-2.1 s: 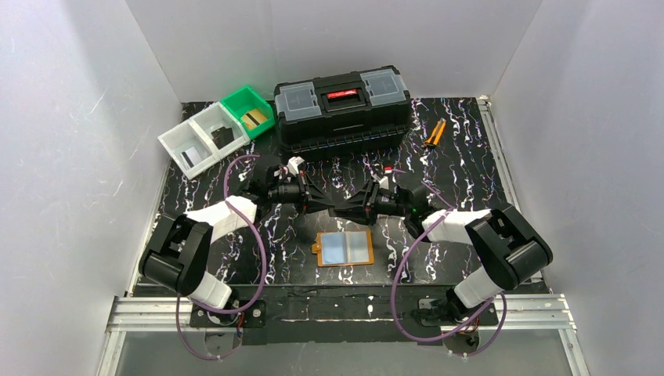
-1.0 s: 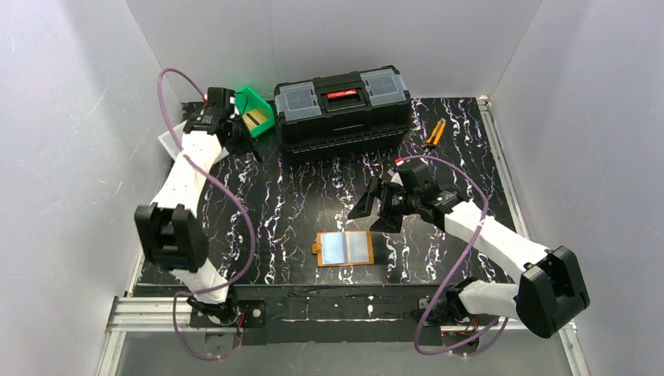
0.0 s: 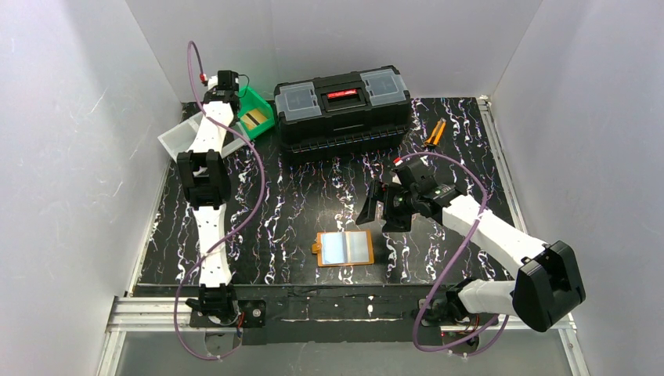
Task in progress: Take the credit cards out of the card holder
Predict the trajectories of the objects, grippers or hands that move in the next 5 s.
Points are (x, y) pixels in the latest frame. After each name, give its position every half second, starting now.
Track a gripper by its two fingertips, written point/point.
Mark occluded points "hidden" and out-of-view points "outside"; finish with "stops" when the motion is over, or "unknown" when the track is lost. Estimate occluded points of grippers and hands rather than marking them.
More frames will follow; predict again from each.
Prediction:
robot's left gripper: (219, 128)/(220, 128) (207, 130)/(226, 123) (233, 141)/(256, 132) (300, 212)/(322, 212) (339, 242)/(356, 248) (352, 248)/(366, 254) (355, 250)/(364, 255) (357, 250)/(357, 250) (353, 247)/(353, 247) stops
robot's right gripper: (357, 221)/(381, 229) (357, 222)/(381, 230) (360, 221)/(384, 230) (372, 225)/(397, 236) (391, 231)/(413, 249) (394, 234)/(416, 253) (392, 235)/(414, 254) (383, 237)/(404, 253) (370, 241)/(378, 246) (362, 244)/(369, 248) (360, 244)/(368, 249)

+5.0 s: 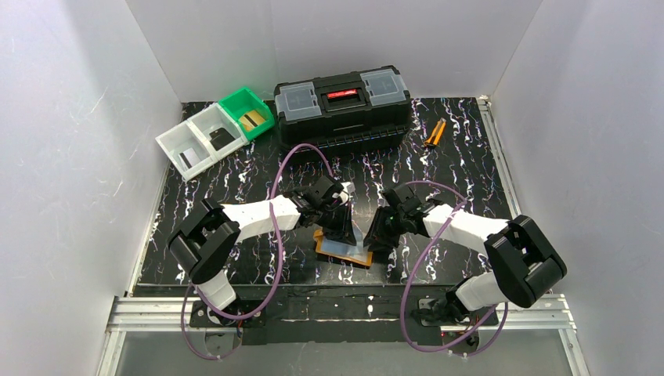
orange card holder: (343, 248) (337, 249) (338, 247) (338, 247) (338, 247) (337, 247) (337, 247) (334, 245) (332, 244) (323, 244) (314, 244)
gold credit card with black stripe: hidden hidden hidden hidden hidden hidden hidden hidden (347, 243) (337, 244) (329, 245)
robot's left gripper: (356, 244)/(356, 244) (344, 247)/(350, 247) (318, 234)/(326, 235) (306, 229)/(312, 229) (326, 238)/(329, 239) (346, 248)/(361, 254) (348, 244)/(362, 252) (356, 248)/(358, 249) (354, 249)/(354, 249) (346, 241)/(346, 241) (331, 239)/(331, 239)
robot's right gripper: (361, 244)/(368, 248) (351, 242)/(361, 247) (338, 239)/(348, 243) (325, 243)/(334, 246) (337, 232)/(346, 236) (377, 240)/(385, 247) (386, 241)/(394, 249) (385, 243)/(393, 250) (383, 243)/(391, 250) (375, 242)/(383, 248) (358, 239)/(367, 244)

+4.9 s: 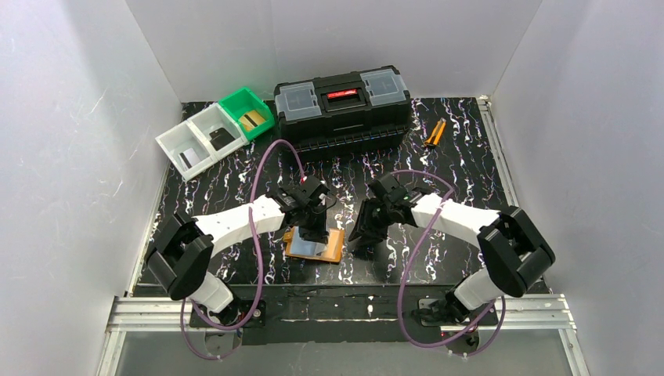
robot's left gripper: (327, 241)/(327, 241) (328, 239)/(328, 239) (321, 243)/(321, 243) (290, 253)/(299, 253) (295, 241)/(305, 239) (313, 248)/(316, 248) (311, 250)/(316, 248) (316, 250)/(318, 249) (317, 250)/(317, 249) (314, 247)/(314, 247) (309, 248)/(309, 248)
robot's right gripper: (349, 239)/(358, 243) (335, 242)/(338, 244) (331, 243)/(332, 244) stops

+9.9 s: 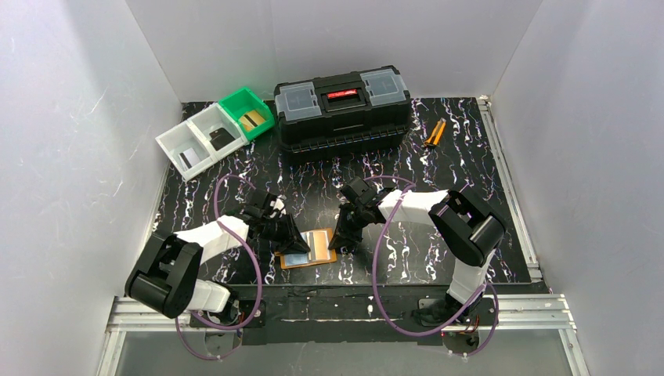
gold credit card with black stripe: (316, 246) (317, 246) (317, 246) (317, 246) (307, 247) (297, 245) (292, 238) (305, 219) (320, 201) stops
robot's left gripper: (307, 251)/(309, 250) (309, 254)/(310, 253) (311, 253)/(312, 253) (310, 255)/(310, 255) (297, 253)/(297, 253) (287, 248)/(287, 248) (288, 239)/(288, 239) (306, 214)/(306, 214) (315, 204)/(315, 204) stops
robot's right gripper: (330, 248)/(330, 248) (330, 248)/(330, 248) (330, 248)/(330, 248) (330, 248)/(330, 248) (330, 248)/(330, 248) (330, 248)/(330, 248) (328, 243)/(341, 248) (326, 217)/(343, 228) (330, 201)/(338, 214) (329, 204)/(329, 205) (325, 205)/(325, 205)

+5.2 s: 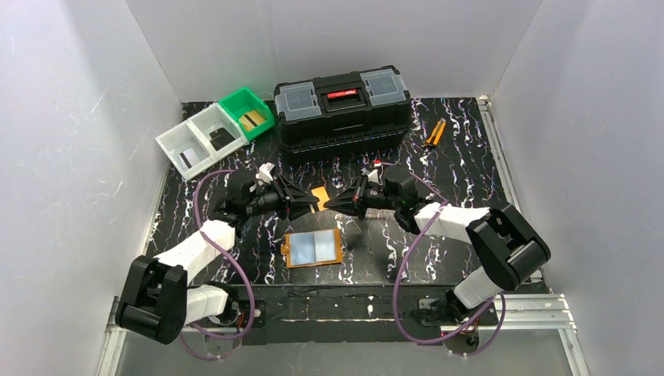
gold credit card with black stripe: (319, 199) (316, 198) (293, 177) (258, 146) (250, 119) stops
robot's left gripper: (318, 205)/(319, 201) (318, 200)/(318, 200) (288, 177)/(288, 177) (258, 143)/(258, 143) (247, 113)/(247, 113) (250, 110)/(250, 110) (240, 110)/(253, 97) (236, 106)/(250, 92) (272, 148)/(291, 138) (280, 218)/(301, 212) (277, 246)/(293, 240)
robot's right gripper: (325, 205)/(325, 205) (322, 201)/(329, 220) (335, 199)/(353, 214) (351, 208)/(375, 217) (357, 211)/(382, 218) (357, 211)/(383, 218) (357, 212)/(383, 219) (359, 208)/(385, 216) (360, 212)/(386, 220) (360, 217)/(385, 225) (359, 222)/(384, 230)

